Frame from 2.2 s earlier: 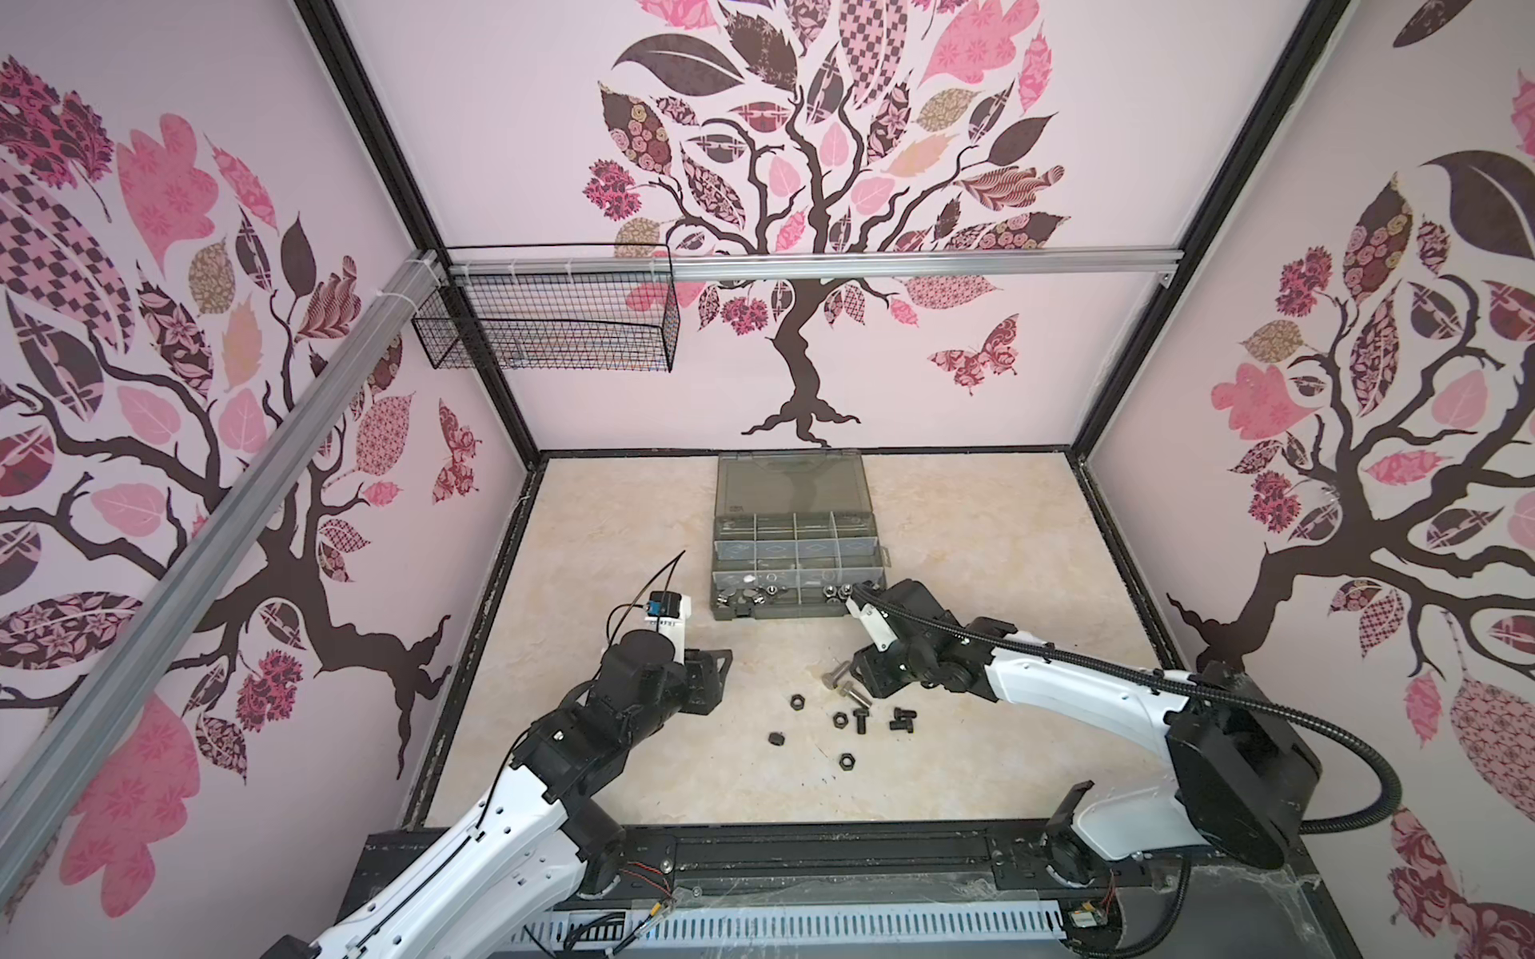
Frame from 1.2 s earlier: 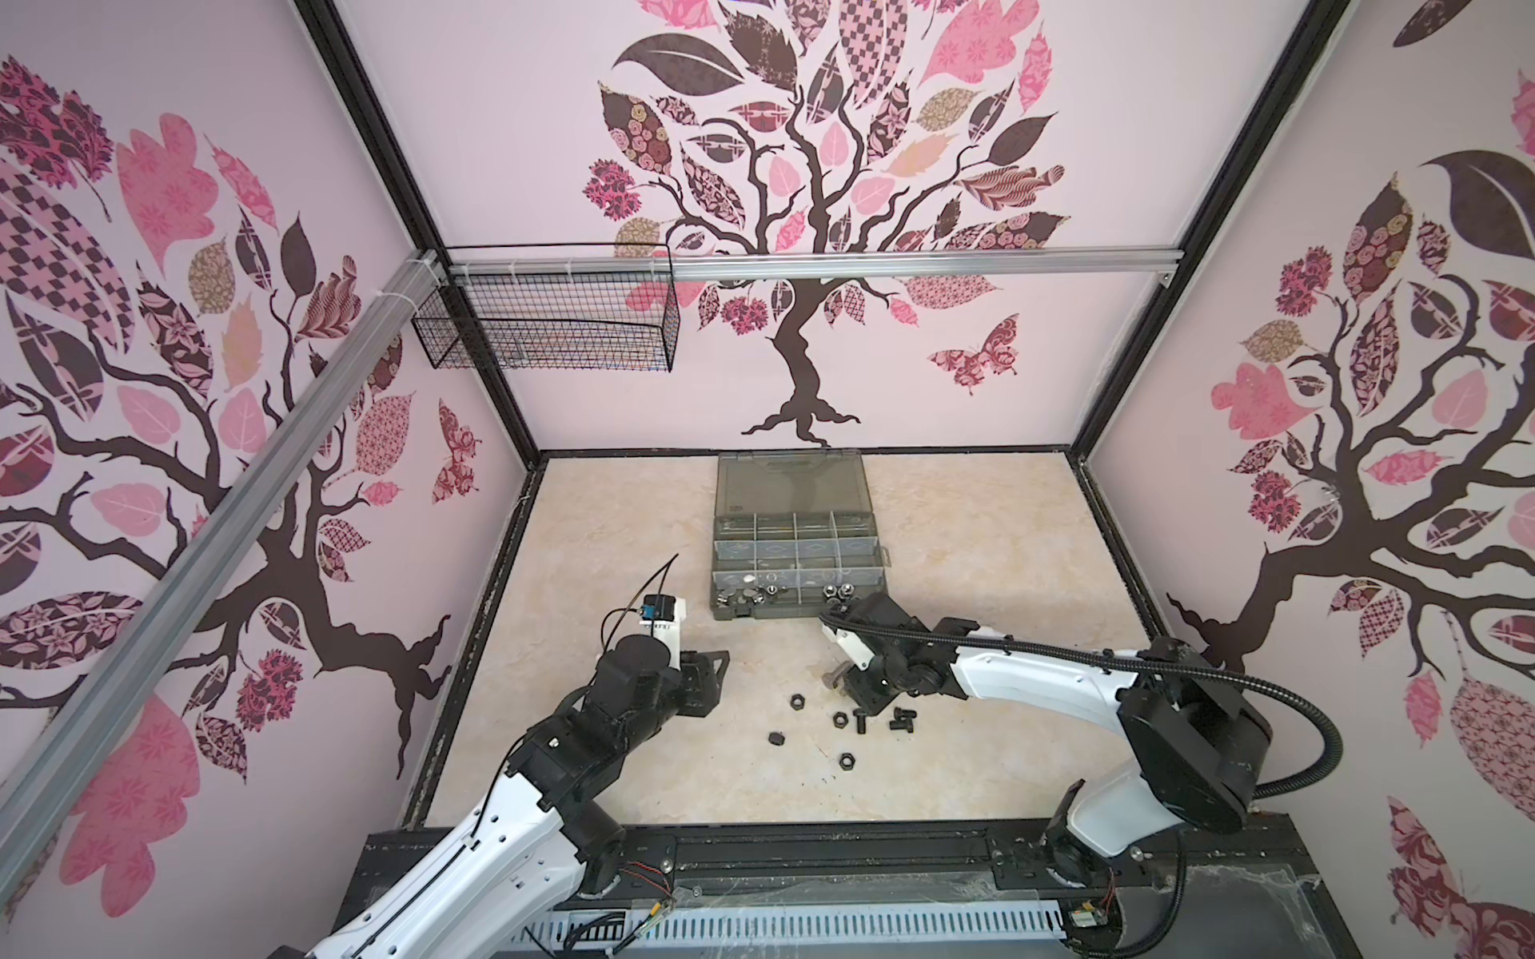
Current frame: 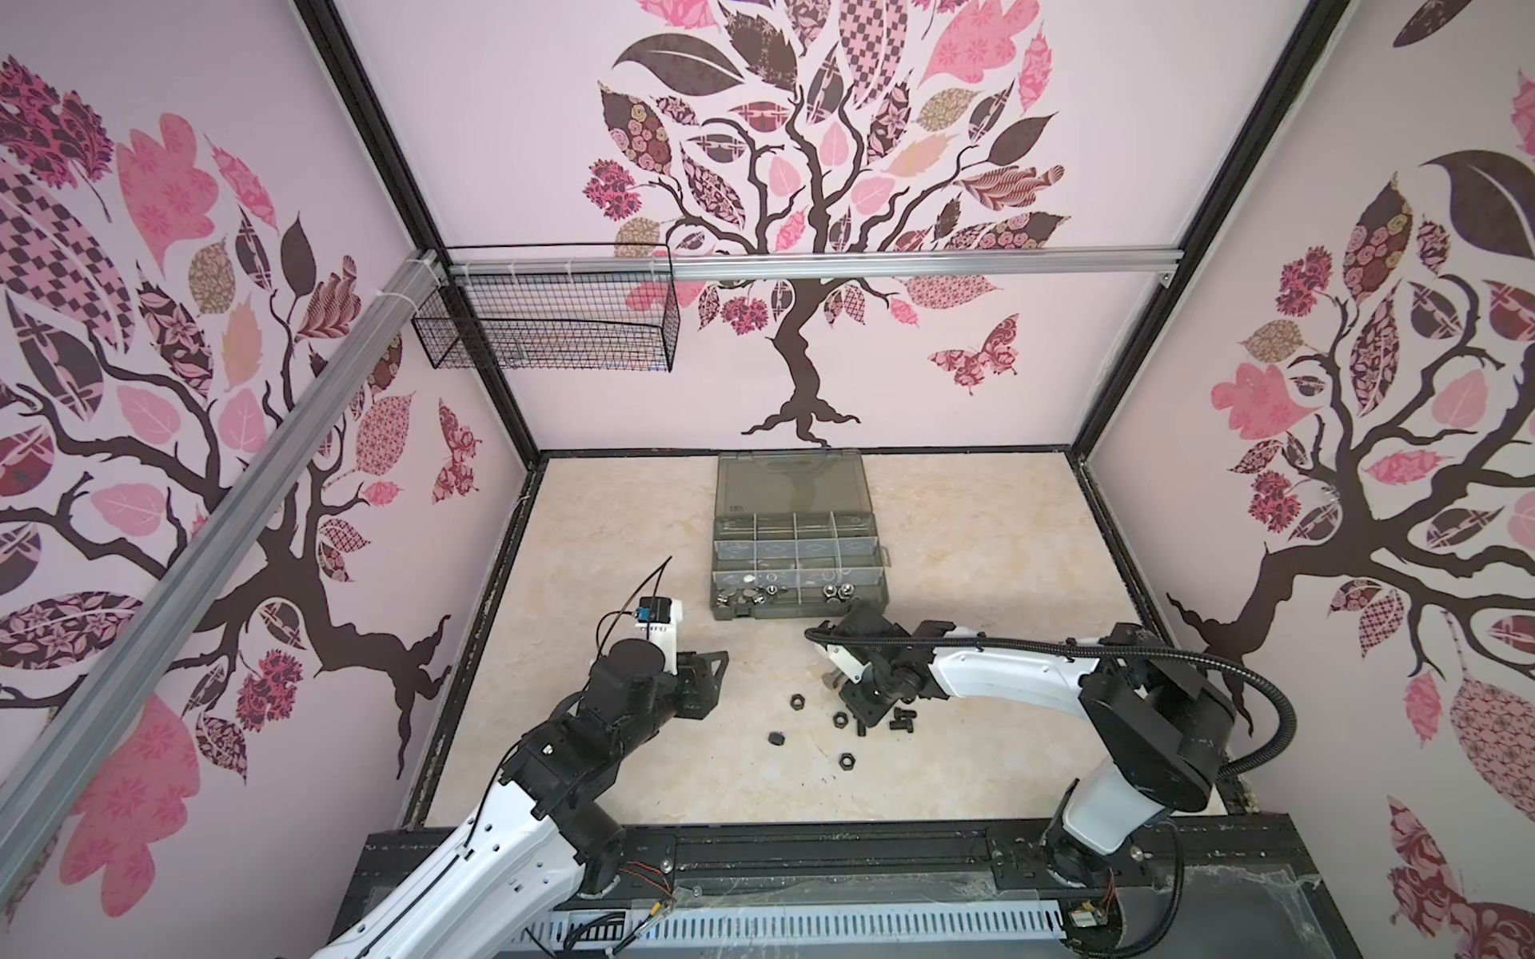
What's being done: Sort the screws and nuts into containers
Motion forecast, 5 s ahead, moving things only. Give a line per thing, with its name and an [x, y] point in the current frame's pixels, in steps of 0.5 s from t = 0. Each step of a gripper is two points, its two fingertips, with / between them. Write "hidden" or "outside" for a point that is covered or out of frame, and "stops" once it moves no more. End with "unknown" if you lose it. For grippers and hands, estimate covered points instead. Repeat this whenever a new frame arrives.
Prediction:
robot's right gripper: [851, 704]/[859, 695] [853, 702]/[858, 696] [854, 602]/[861, 597] [854, 551]/[861, 548] [856, 553]/[867, 547] [855, 552]/[868, 546] [872, 567]/[886, 560] [867, 645]/[882, 633] [859, 671]/[872, 653] [849, 677]/[860, 654] [844, 689]/[853, 659]

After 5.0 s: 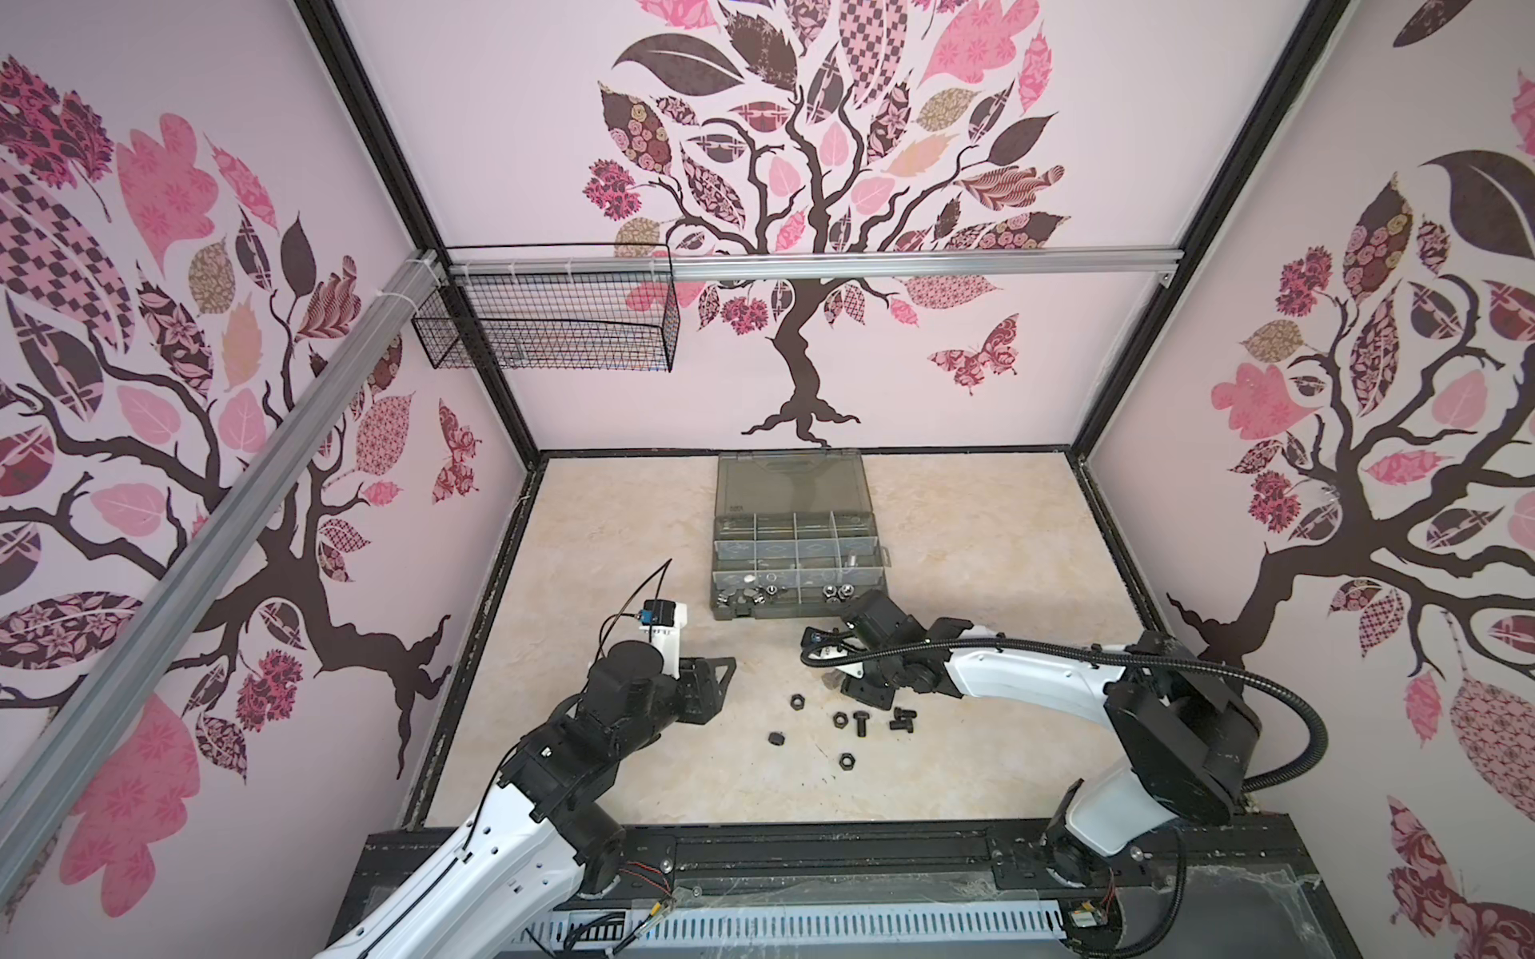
silver bolt: [835, 674] [835, 674] hidden hidden hidden hidden hidden hidden hidden [847, 561] [847, 561]
robot's left gripper: [705, 661]/[733, 663] [704, 661]/[732, 663] [702, 660]/[730, 662] [703, 660]/[731, 662] [705, 661]/[733, 663] [705, 661]/[733, 662] [707, 656]/[735, 658] [710, 654]/[738, 656] [712, 655]/[740, 657] [722, 664]/[748, 668] [785, 667]/[809, 681]
robot's right gripper: [844, 689]/[853, 659] [831, 681]/[839, 651] [823, 679]/[829, 658] [824, 677]/[831, 658] [826, 677]/[830, 666] [837, 675]/[841, 667] [847, 583]/[853, 577] [858, 547]/[864, 543] [858, 549]/[870, 542] [882, 543]/[898, 537] [946, 593]/[967, 594]

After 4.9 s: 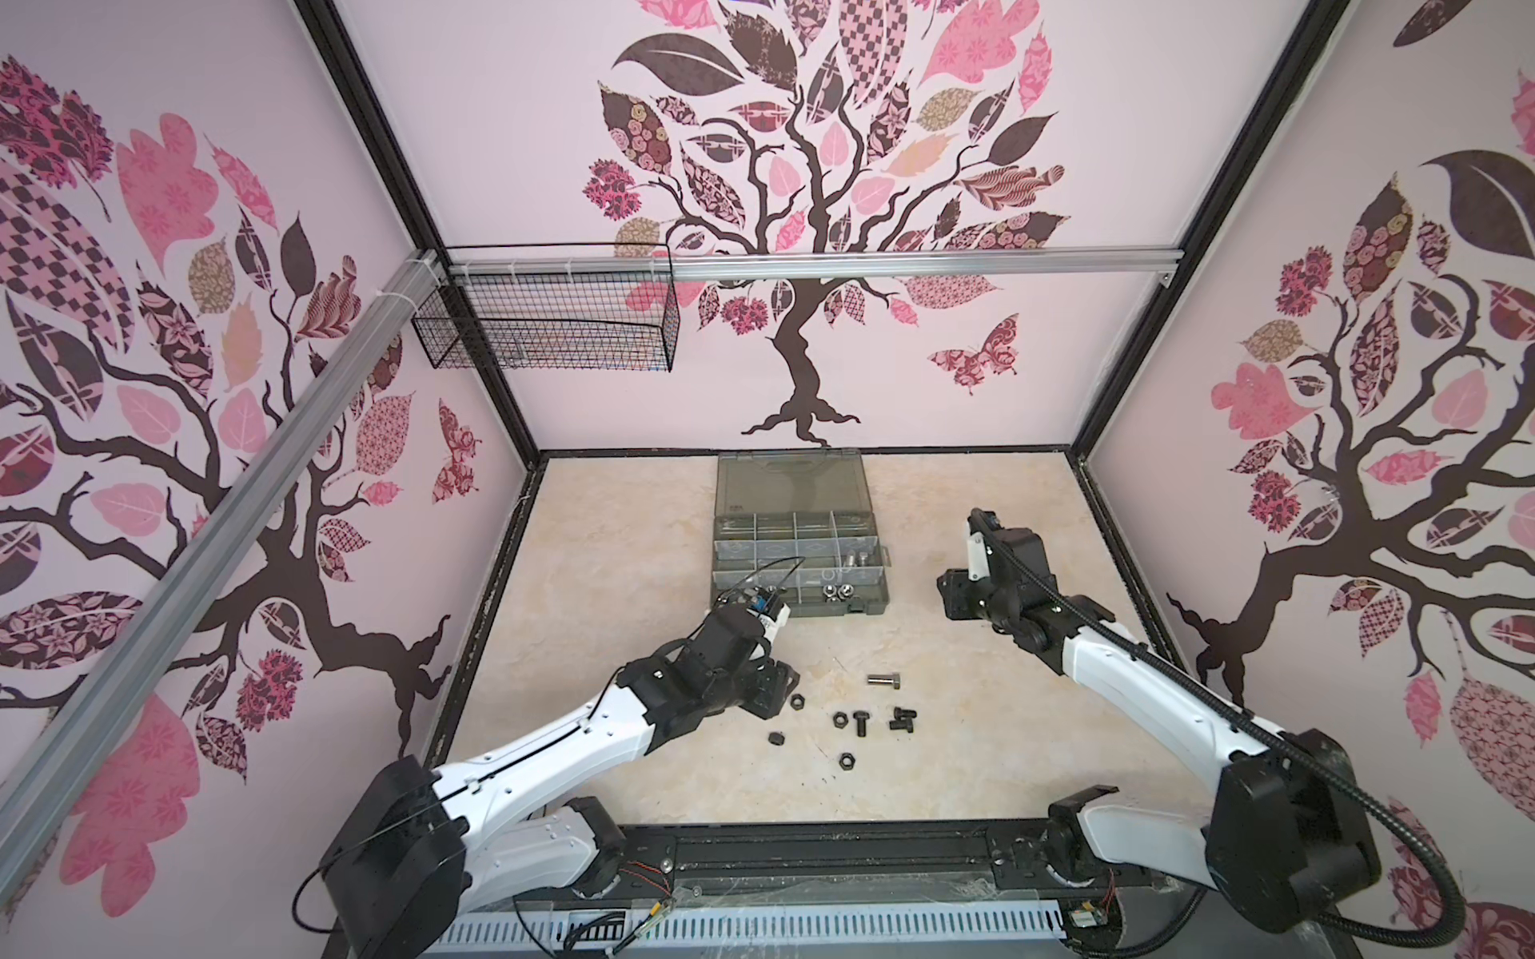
silver bolt: [883, 678] [883, 678] hidden hidden hidden hidden hidden hidden [863, 556] stops
robot's left gripper: [771, 667]/[796, 679] [848, 663]/[866, 685] [879, 666]/[894, 688] [878, 675]/[887, 691] [882, 664]/[885, 668] [868, 531]/[872, 534] [857, 540]/[861, 543] [859, 529]/[872, 539] [818, 540]/[835, 550] [741, 612]/[762, 619] [711, 645]/[734, 650]
robot's right gripper: [938, 582]/[958, 581] [971, 597]/[994, 603] [986, 600]/[1012, 609] [988, 600]/[1015, 609] [990, 600]/[1017, 609] [989, 604]/[1015, 613] [988, 599]/[1015, 608] [987, 602]/[1013, 610] [975, 609]/[1002, 617] [937, 633]/[966, 638] [904, 673]/[932, 673]

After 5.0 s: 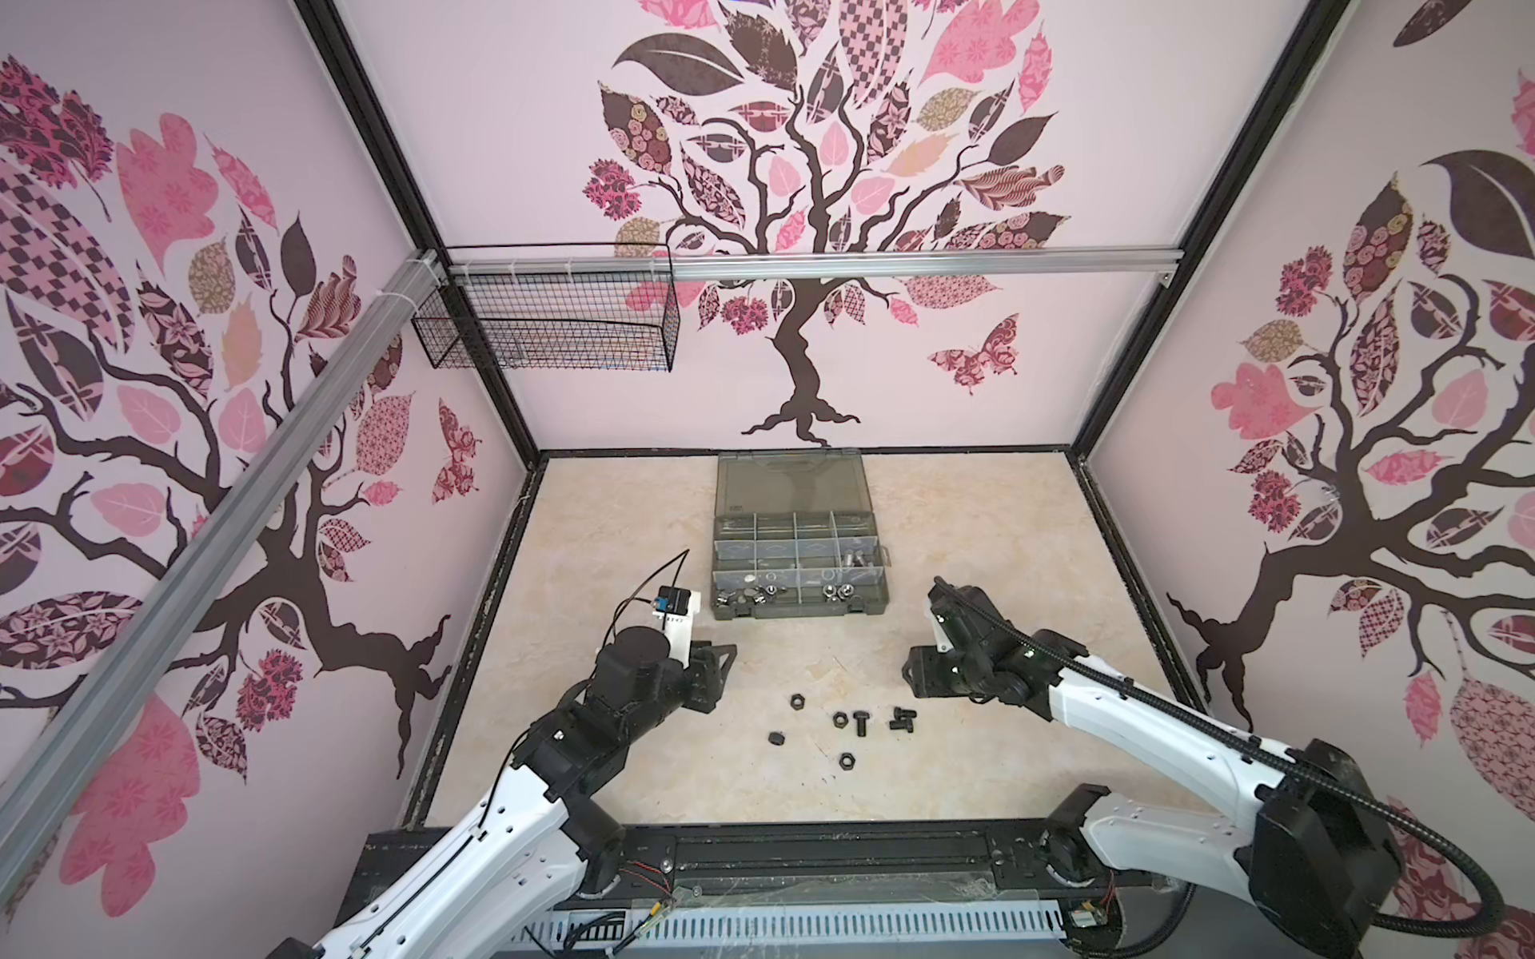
black bolt: [861, 722] hidden hidden hidden hidden hidden hidden hidden hidden [808, 563] [808, 563]
robot's left gripper: [711, 645]/[734, 650] [712, 650]/[734, 655] [714, 652]/[736, 656] [717, 657]/[738, 661] [720, 658]/[742, 662] [721, 654]/[743, 658] [721, 653]/[743, 656] [722, 653]/[743, 657] [723, 654]/[744, 658] [731, 661]/[752, 666] [779, 687]/[799, 698]
robot's right gripper: [904, 673]/[933, 673] [876, 715]/[905, 708] [857, 731]/[879, 724] [854, 733]/[871, 727] [861, 728]/[869, 725] [857, 682]/[863, 680] [809, 546]/[816, 545] [812, 551]/[819, 549] [809, 552]/[824, 549] [860, 530]/[878, 528] [946, 609]/[965, 612]

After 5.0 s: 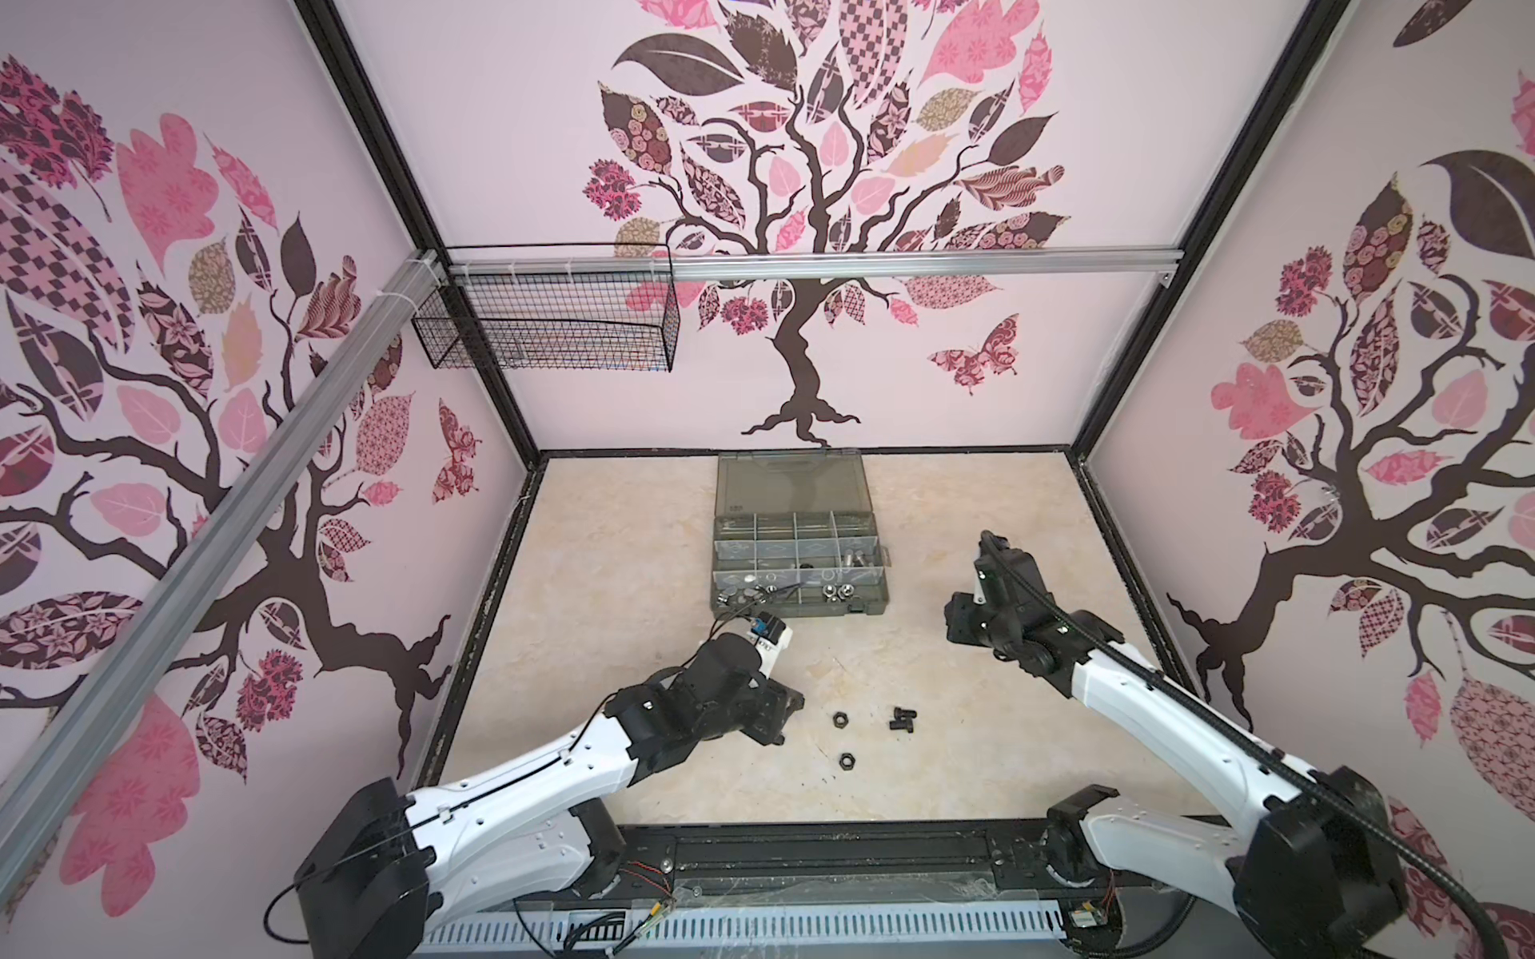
robot's left gripper: [779, 687]/[799, 698] [860, 688]/[877, 705] [893, 690]/[909, 708] [887, 697]/[902, 715] [876, 688]/[889, 702] [882, 685]/[896, 700] [892, 686]/[908, 700] [878, 681]/[894, 694] [878, 683]/[885, 689] [846, 580]/[854, 584] [807, 548]/[814, 550]
robot's right gripper: [946, 609]/[965, 612] [964, 624]/[984, 628] stops

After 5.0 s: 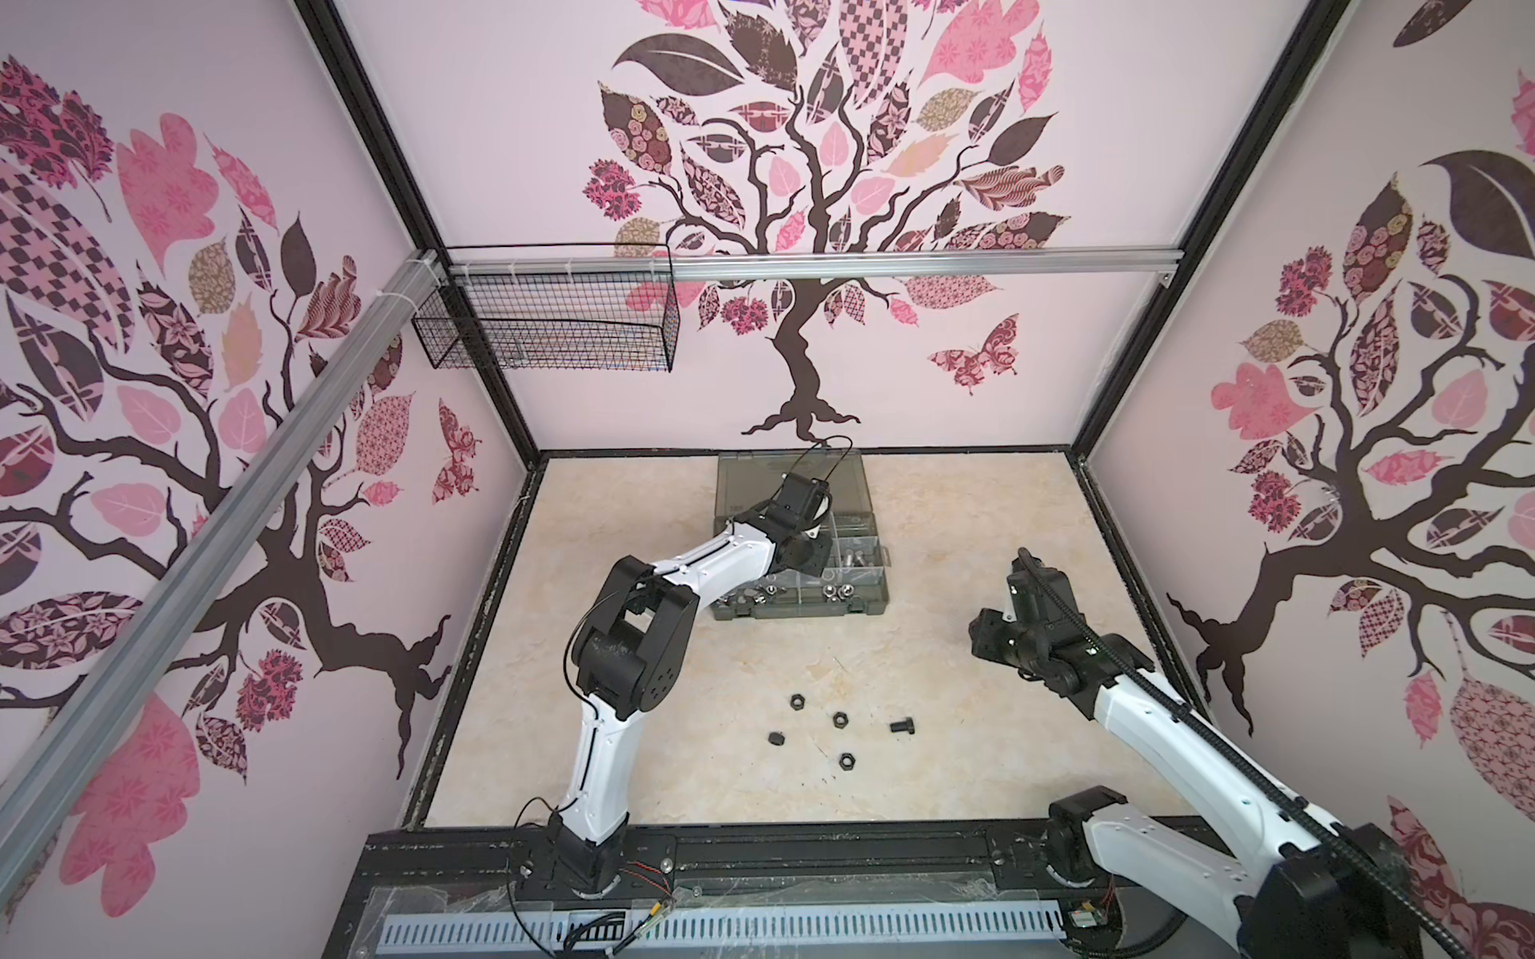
robot's left gripper: [807, 548]/[814, 550] [805, 544]/[822, 551] [773, 556]/[793, 561] [707, 649]/[729, 651] [697, 670]/[720, 670] [700, 673]/[722, 673] [704, 675]/[725, 675] [704, 673]/[725, 674] [709, 677]/[730, 678] [715, 686]/[736, 687] [715, 688]/[736, 689]
robot's right gripper: [970, 627]/[991, 633] [969, 628]/[989, 633] [961, 634]/[981, 638] [913, 683]/[937, 683] [890, 721]/[919, 715] [885, 732]/[913, 724] [885, 736]/[905, 729] [860, 649]/[879, 640] [822, 559]/[836, 546] [811, 556]/[823, 542] [807, 557]/[824, 538]

